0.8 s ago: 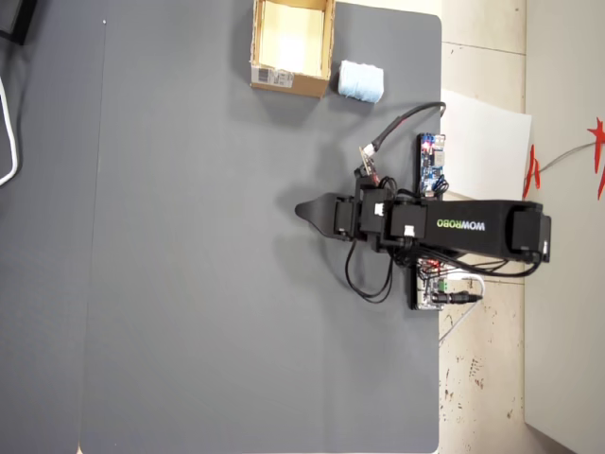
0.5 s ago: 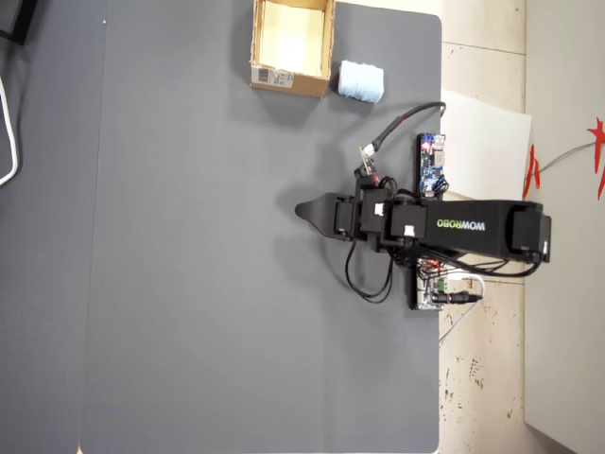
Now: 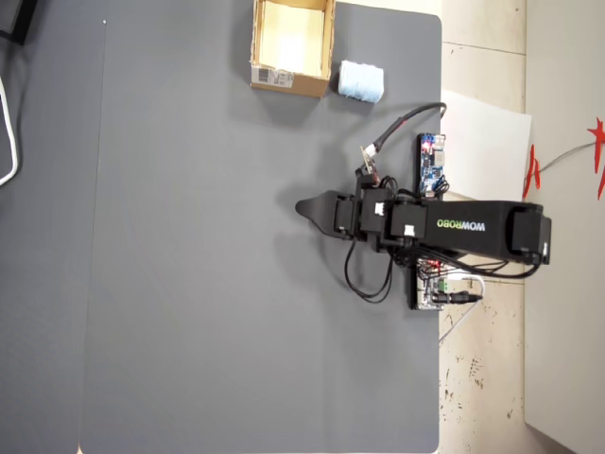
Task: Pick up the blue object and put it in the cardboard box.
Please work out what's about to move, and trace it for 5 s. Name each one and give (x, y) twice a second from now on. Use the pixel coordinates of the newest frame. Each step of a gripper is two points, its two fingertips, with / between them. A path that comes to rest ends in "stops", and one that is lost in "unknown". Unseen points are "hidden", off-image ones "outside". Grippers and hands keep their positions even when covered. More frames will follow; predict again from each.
light blue yarn spool: (361, 81) (361, 81) (361, 81) (361, 81) (361, 81) (361, 81) (362, 79) (367, 69) (372, 59) (359, 46) (328, 50)
black robot gripper: (296, 207)/(308, 213) (296, 206)/(308, 212) (298, 195)/(310, 210) (302, 156)/(311, 188) (321, 105)/(322, 150) (345, 68)/(339, 117) (359, 51)/(351, 96) (364, 43)/(357, 84) (369, 36)/(363, 71) (357, 23)/(352, 57) (324, 28)/(323, 61)

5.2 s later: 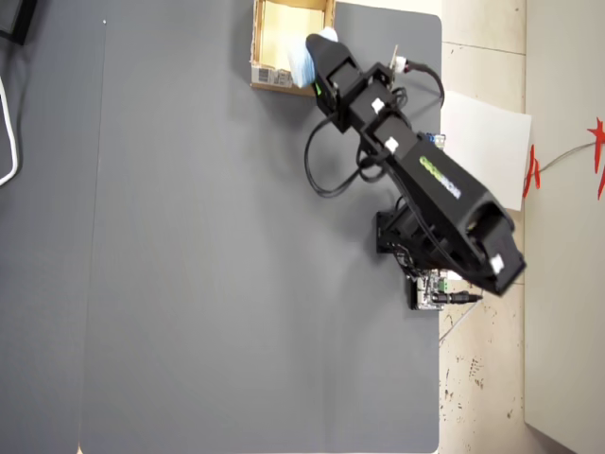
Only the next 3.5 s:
light blue yarn spool: (314, 57) (292, 26) (280, 55) stops
black robot gripper: (309, 36)/(310, 68) (306, 2)/(307, 43) (292, 43)/(297, 77) (281, 149)/(290, 166) (293, 203)/(304, 210) stops

